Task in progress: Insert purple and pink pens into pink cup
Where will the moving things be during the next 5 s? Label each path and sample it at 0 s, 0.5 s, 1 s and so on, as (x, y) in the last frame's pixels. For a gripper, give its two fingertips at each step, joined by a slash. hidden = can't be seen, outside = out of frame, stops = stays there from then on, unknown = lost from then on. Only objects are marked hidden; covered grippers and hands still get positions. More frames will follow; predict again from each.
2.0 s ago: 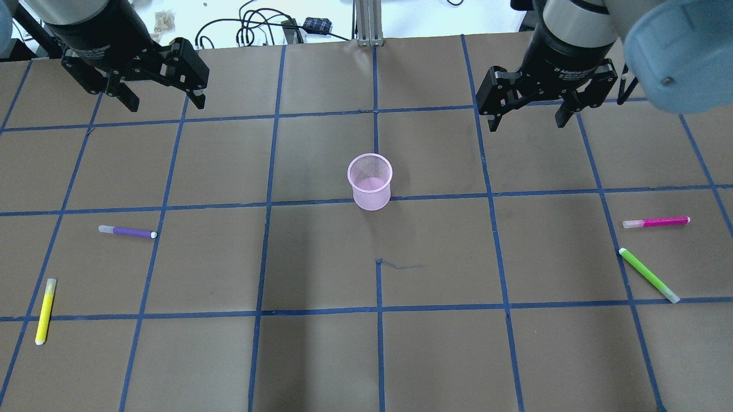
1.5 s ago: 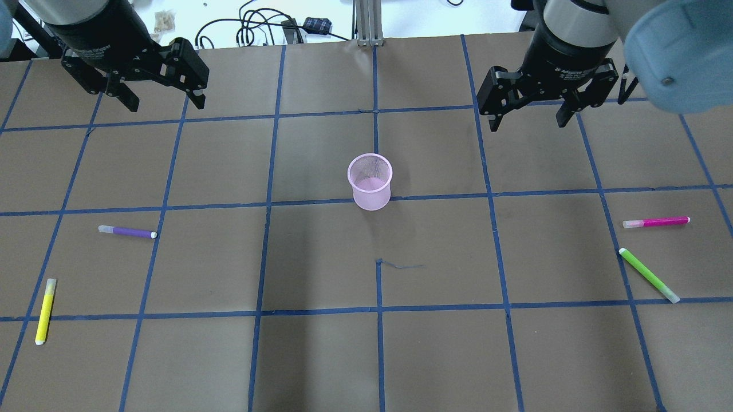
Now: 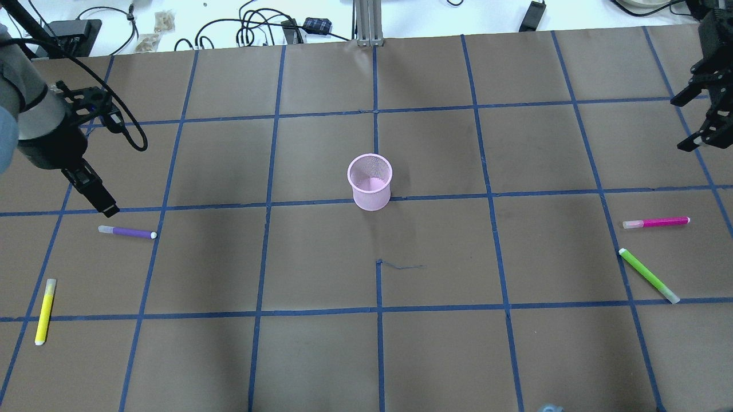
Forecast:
pink pen: (656, 222) (656, 222) (656, 222) (656, 222) (656, 222) (661, 225) (665, 229) (670, 228) (675, 226) (681, 223) (663, 195)
robot's left gripper: (90, 184)/(115, 213) (108, 202)/(119, 235) (127, 203)/(131, 237) (143, 212)/(143, 246) (140, 215)/(139, 250) (146, 217)/(142, 252) (149, 217)/(146, 251) (152, 228)/(151, 242) (151, 226)/(150, 233) (149, 223)/(149, 229) (147, 218)/(146, 224)
robot's right gripper: (684, 144)/(679, 102) (685, 174)/(669, 135) (689, 208)/(669, 171) (682, 241)/(660, 203) (676, 241)/(660, 212) (674, 234)/(663, 214) (671, 228)/(666, 220) (671, 225)/(668, 221) (672, 222)/(671, 220) (676, 216)/(676, 216) (679, 193)/(679, 193)

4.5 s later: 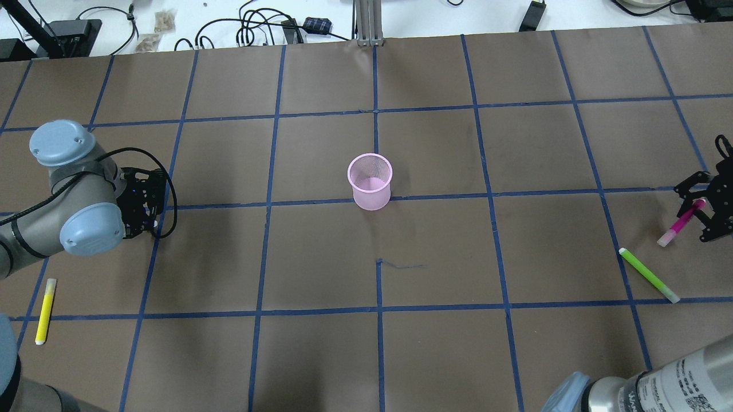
purple pen: (131, 227) (129, 222) (127, 217) (127, 213) (129, 211) (131, 209) (133, 207) (133, 207) (136, 206) (140, 201) (141, 198)
pink pen: (681, 223) (663, 195) (645, 167) (612, 145) (537, 141) (462, 136) (408, 133) hidden hidden hidden hidden
robot's left gripper: (149, 223)/(149, 229) (147, 218)/(146, 224) (146, 212)/(145, 219) (146, 209)/(145, 215) (149, 204)/(149, 211) (153, 201)/(153, 208) (153, 201)/(153, 207) (153, 201)/(153, 207) (156, 199)/(156, 205) (160, 194)/(161, 201) (161, 190)/(161, 197)
robot's right gripper: (676, 216)/(676, 216) (679, 193)/(679, 193) (663, 159)/(663, 159) (618, 140)/(618, 140) (544, 132)/(544, 132) (472, 116)/(472, 116) (420, 132)/(420, 132) (411, 147)/(411, 147) (405, 155)/(405, 155) (404, 164)/(404, 164) (402, 167)/(402, 167)

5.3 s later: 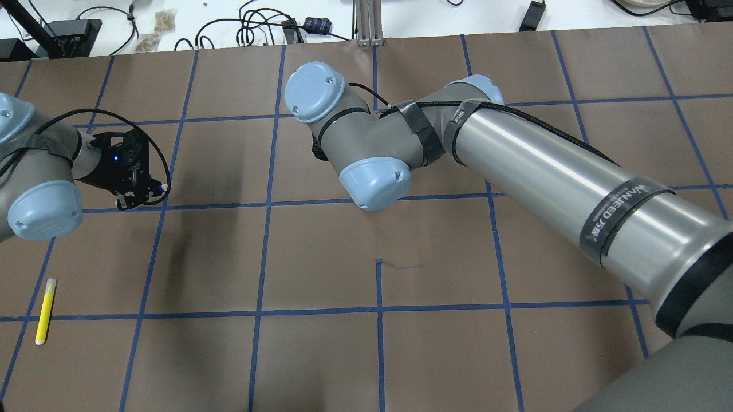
purple pen: (141, 196) (140, 185) (204, 164) (274, 142) (326, 131) (358, 133) (368, 149) (375, 165) (379, 178) stops
robot's left gripper: (161, 188)/(161, 195) (159, 179)/(160, 186) (202, 144)/(204, 151) (284, 126)/(287, 133) (340, 102)/(345, 108) (366, 114)/(370, 119) (378, 129)/(382, 135) (382, 135)/(386, 141) (375, 128)/(390, 147) (339, 110)/(365, 139) (258, 123)/(288, 146)
robot's right gripper: (398, 177)/(404, 155) (395, 177)/(406, 135) (436, 147)/(456, 100) (499, 129)/(539, 82) (482, 142)/(545, 126) (481, 144)/(549, 138) (483, 146)/(551, 142) stops

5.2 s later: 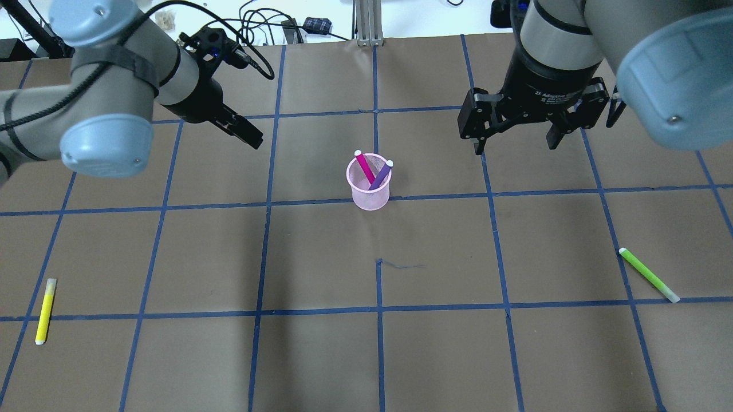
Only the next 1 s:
robot's left gripper: (227, 124)/(262, 145) (189, 130)/(242, 141) (156, 136)/(216, 138)
robot's right gripper: (480, 149)/(547, 144) (480, 146)/(548, 142) (493, 137)/(560, 137)

